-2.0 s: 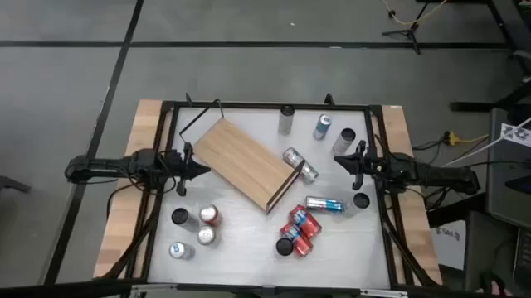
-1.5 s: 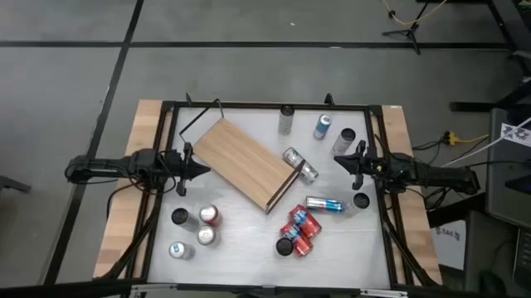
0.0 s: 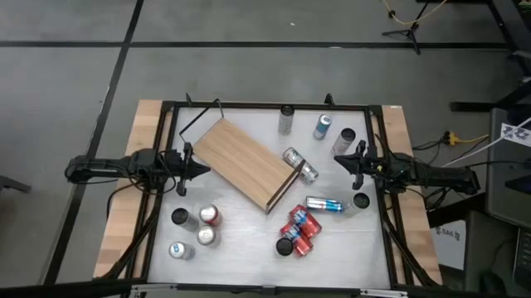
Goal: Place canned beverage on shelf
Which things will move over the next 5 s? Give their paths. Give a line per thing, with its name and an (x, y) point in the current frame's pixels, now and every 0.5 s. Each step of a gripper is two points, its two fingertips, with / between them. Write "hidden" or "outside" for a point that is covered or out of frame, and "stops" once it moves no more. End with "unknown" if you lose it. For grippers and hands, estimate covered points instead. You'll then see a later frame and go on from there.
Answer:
robot's right gripper: (334, 158)/(334, 158) (336, 159)/(336, 152) (342, 157)/(339, 147) (351, 150)/(348, 138) (343, 134)/(351, 123) (343, 122)/(356, 112) (342, 113)/(356, 106) (348, 119)/(362, 112) (341, 131)/(355, 124) (339, 139)/(352, 131) (339, 142)/(352, 134)

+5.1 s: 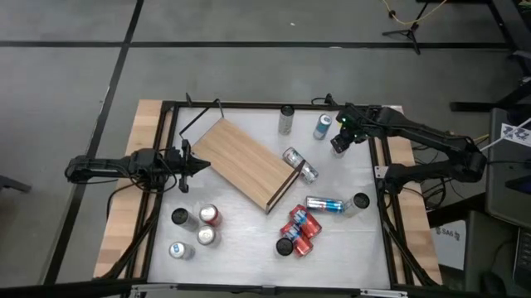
clear bottle with black cap: (343, 142) (343, 142) (343, 142) (343, 142) (333, 137) (322, 123) (300, 133) (284, 148) (287, 156) (290, 159) (289, 161)
robot's right gripper: (339, 142)/(352, 134) (339, 142)/(352, 134) (340, 141)/(351, 135) (340, 142)/(350, 136) (333, 132)/(343, 126) (328, 118)/(337, 111) (305, 128)/(312, 119) (286, 149)/(289, 136) (288, 155)/(291, 142) (290, 158)/(293, 146) (288, 162)/(291, 149)

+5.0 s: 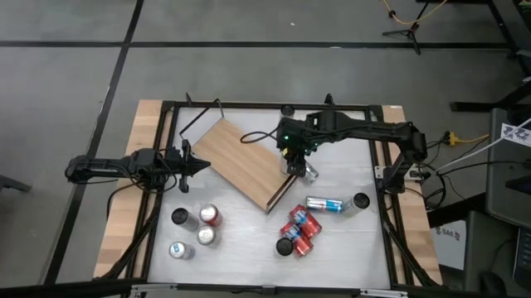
robot's right gripper: (288, 162)/(291, 149) (287, 165)/(290, 152) (288, 166)/(290, 152) (288, 167)/(290, 151) (289, 168)/(292, 152) (290, 169)/(292, 153) (293, 163)/(296, 146) (310, 154)/(314, 136) (322, 161)/(330, 146) (313, 173)/(321, 160) (309, 177)/(317, 165)

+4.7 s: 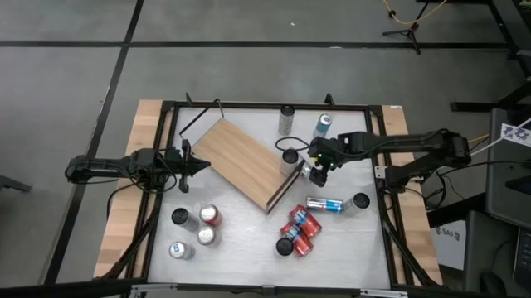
clear black-capped bottle with green lettering: (300, 166) (300, 166) (300, 166) (300, 166) (300, 166) (301, 166) (301, 166) (304, 158) (309, 144) (304, 136) (301, 136)
robot's left gripper: (211, 164)/(211, 164) (211, 164)/(211, 164) (211, 164)/(211, 164) (211, 164)/(211, 164) (211, 164)/(211, 164) (211, 164)/(211, 164) (211, 164)/(211, 164) (211, 163)/(211, 163) (200, 153)/(200, 153) (191, 139)/(190, 144) (193, 136)/(191, 146)
robot's right gripper: (311, 174)/(318, 162) (308, 177)/(315, 166) (307, 175)/(315, 163) (306, 174)/(315, 163) (306, 177)/(315, 166) (306, 177)/(314, 168) (308, 176)/(316, 168) (312, 171)/(319, 163) (314, 157)/(322, 149) (306, 152)/(312, 143) (304, 151)/(310, 142)

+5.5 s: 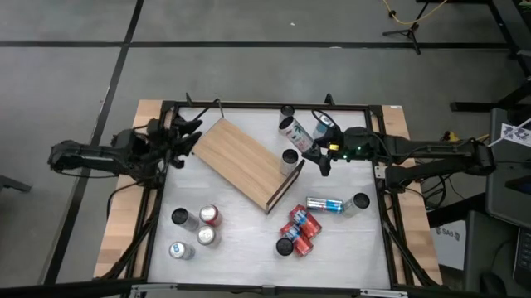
clear black-capped bottle with green lettering: (299, 137) (297, 142) (296, 148) stops
robot's left gripper: (205, 122)/(205, 132) (248, 123)/(251, 134) (275, 129)/(277, 140) (280, 136)/(282, 147) (280, 136)/(282, 147) (281, 140)/(282, 152) (281, 139)/(282, 152) (281, 140)/(282, 155) (280, 134)/(282, 155) stops
robot's right gripper: (302, 154)/(307, 144) (302, 158)/(305, 147) (303, 166)/(304, 153) stops

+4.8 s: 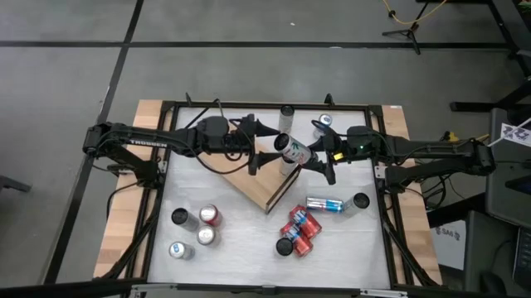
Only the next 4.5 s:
clear black-capped bottle with green lettering: (295, 151) (295, 151) (297, 156) (298, 163) stops
robot's left gripper: (281, 133)/(283, 153) (281, 131)/(283, 149) (280, 138)/(282, 154) (285, 152)/(286, 168) (286, 151)/(287, 167) (289, 154)/(290, 169) (290, 151)/(291, 165) (294, 150)/(295, 162) stops
robot's right gripper: (301, 165)/(301, 152) (301, 165)/(302, 152) (304, 170)/(304, 158) (306, 177)/(305, 165) (308, 181)/(307, 170) stops

